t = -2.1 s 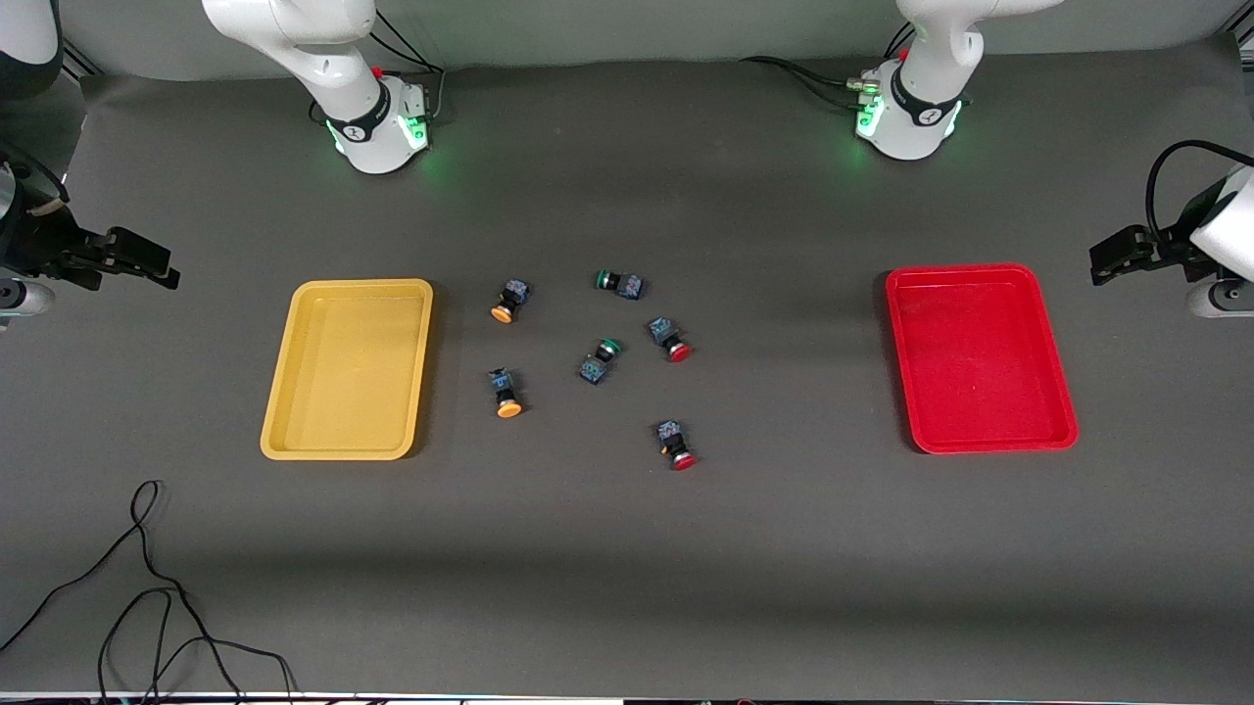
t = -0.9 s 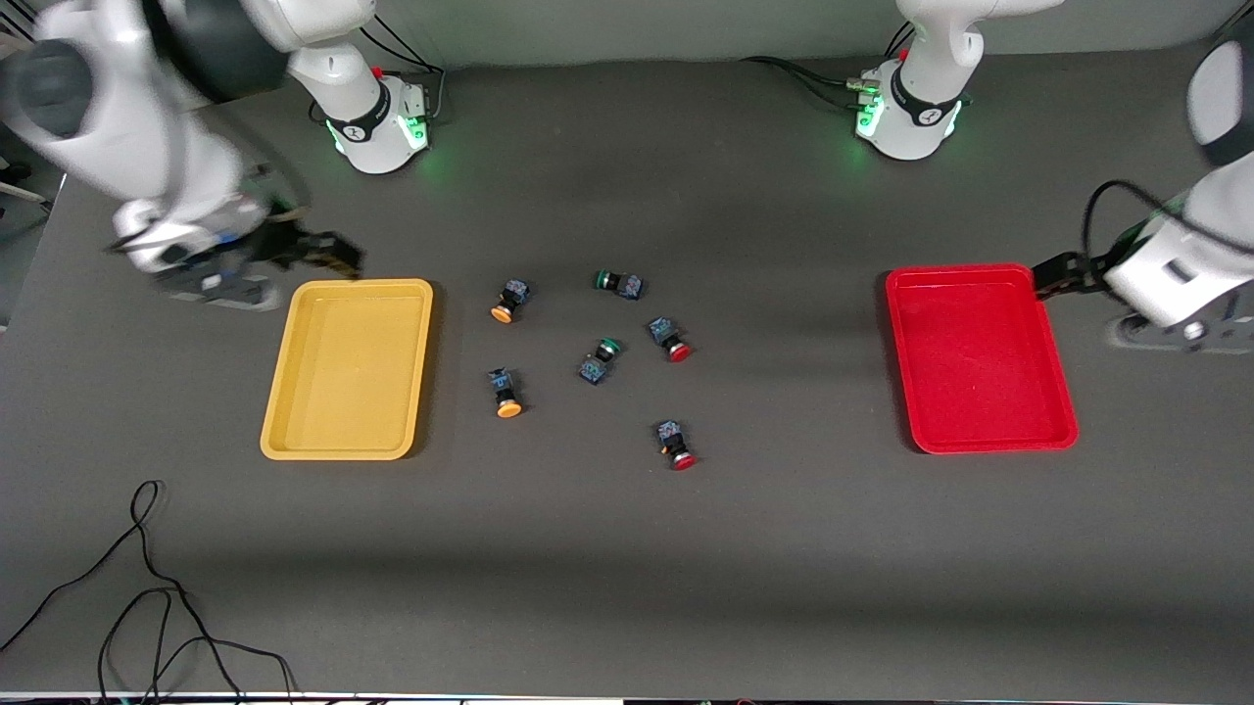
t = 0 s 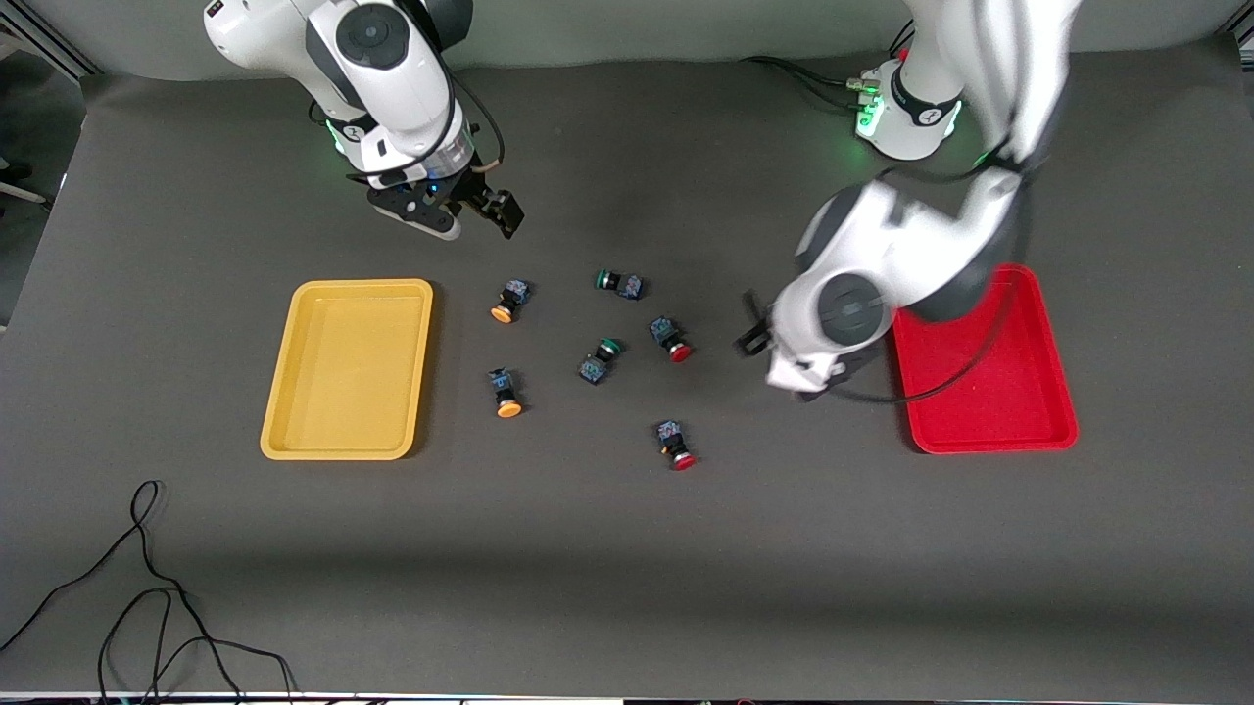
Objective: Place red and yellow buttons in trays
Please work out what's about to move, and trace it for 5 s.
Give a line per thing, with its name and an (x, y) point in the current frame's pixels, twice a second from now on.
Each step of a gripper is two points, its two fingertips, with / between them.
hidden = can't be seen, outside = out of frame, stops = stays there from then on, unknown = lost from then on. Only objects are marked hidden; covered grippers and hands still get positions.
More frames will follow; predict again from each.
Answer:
yellow push button: (509, 300) (509, 300) (509, 300) (512, 302) (495, 288) (417, 279) (260, 337) (278, 358) (307, 365) stops
red push button: (668, 339) (668, 339) hidden hidden hidden (662, 343) (662, 343) (673, 344) (757, 347) (893, 346) (952, 338)
robot's left gripper: (754, 338)/(801, 305) (675, 375)/(704, 334) (651, 369)/(678, 329) (652, 355)/(659, 344) (656, 352)/(658, 350) (652, 369)/(673, 337) (655, 366)/(682, 329) (663, 358)/(676, 341) (752, 359)/(769, 343) (903, 356)/(928, 346) (953, 355)/(977, 349)
robot's right gripper: (460, 214)/(509, 234) (480, 260)/(523, 278) (488, 286)/(527, 305) (500, 297)/(521, 308) (498, 283)/(518, 293) (411, 268)/(438, 275) (235, 335)/(262, 334) (269, 356)/(292, 357) (290, 367)/(318, 368) (274, 368)/(324, 368) (345, 356)/(400, 356)

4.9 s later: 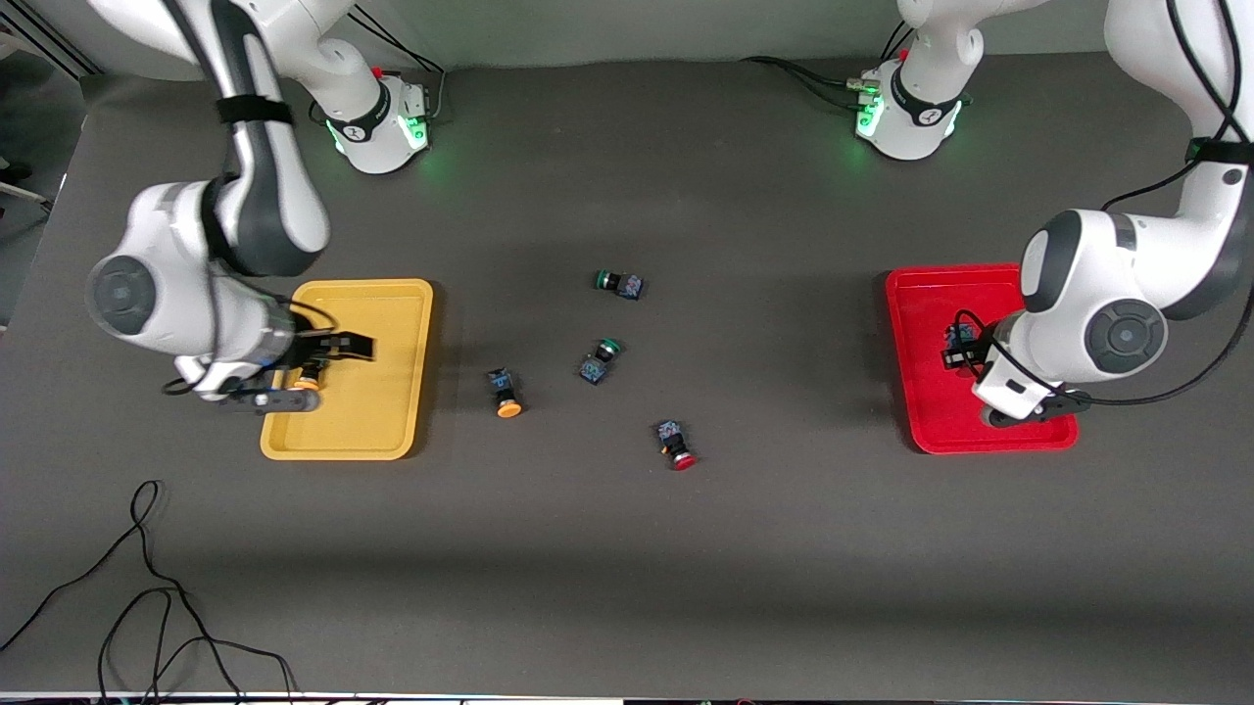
yellow push button: (505, 394) (505, 394) (505, 394) (505, 394) (470, 374) (389, 359) (372, 367) (366, 378) stops
red push button: (960, 343) (926, 326) (925, 325) hidden (925, 325) stops
red push button: (674, 445) (674, 445) (674, 445) (674, 445) (674, 445) (674, 445) hidden hidden (865, 410) (969, 365) (978, 358)
robot's left gripper: (955, 355)/(981, 349) (922, 334)/(944, 330) (927, 332)/(971, 324) (816, 374)/(875, 367) (694, 465)/(744, 442) (666, 467)/(713, 448) (658, 458)/(702, 444) (681, 449)/(701, 442) (862, 438)/(888, 438) (960, 370)/(985, 372) (981, 351)/(1004, 353)
robot's right gripper: (312, 357)/(368, 356) (441, 372)/(495, 372) (473, 390)/(522, 389) (494, 396)/(517, 396) (480, 374)/(498, 374) (385, 361)/(403, 361) (353, 372)/(369, 372) (351, 376)/(387, 376) (320, 365)/(372, 368) (293, 369)/(349, 372) (198, 347)/(257, 349)

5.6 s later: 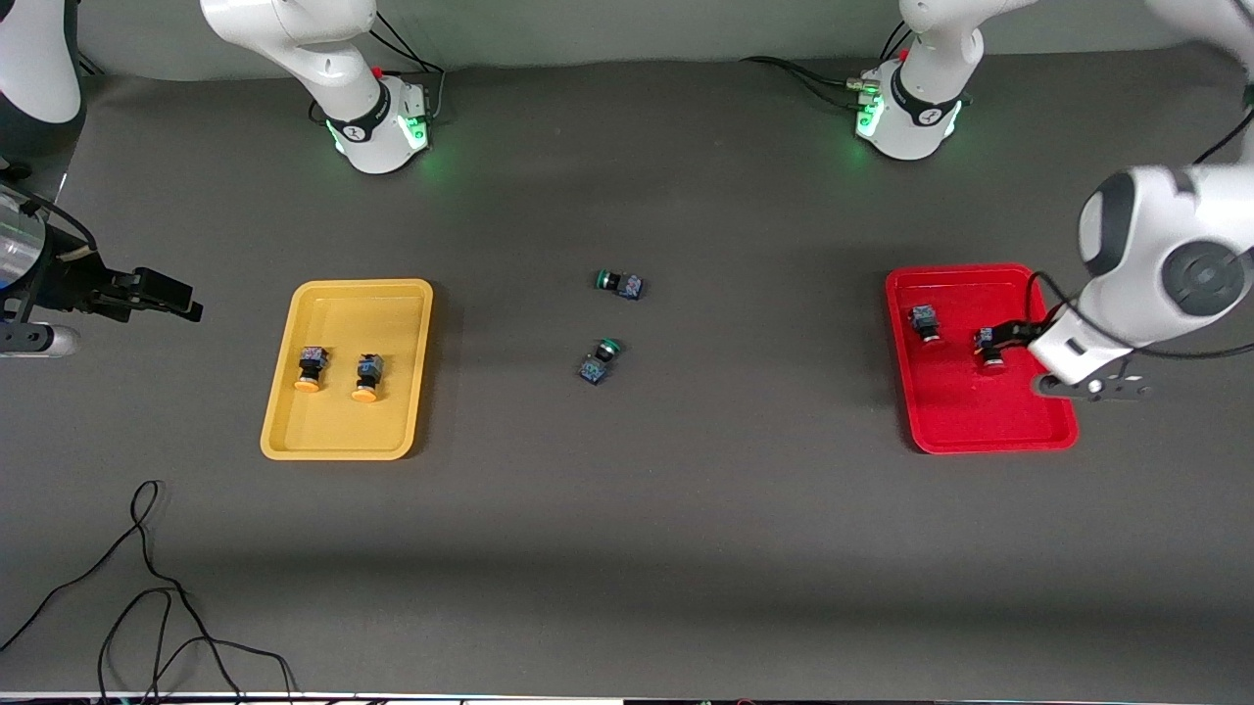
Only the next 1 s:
robot's left gripper: (1008, 343)/(1073, 345) (1047, 297)/(1128, 296) (1056, 270)/(1142, 269)

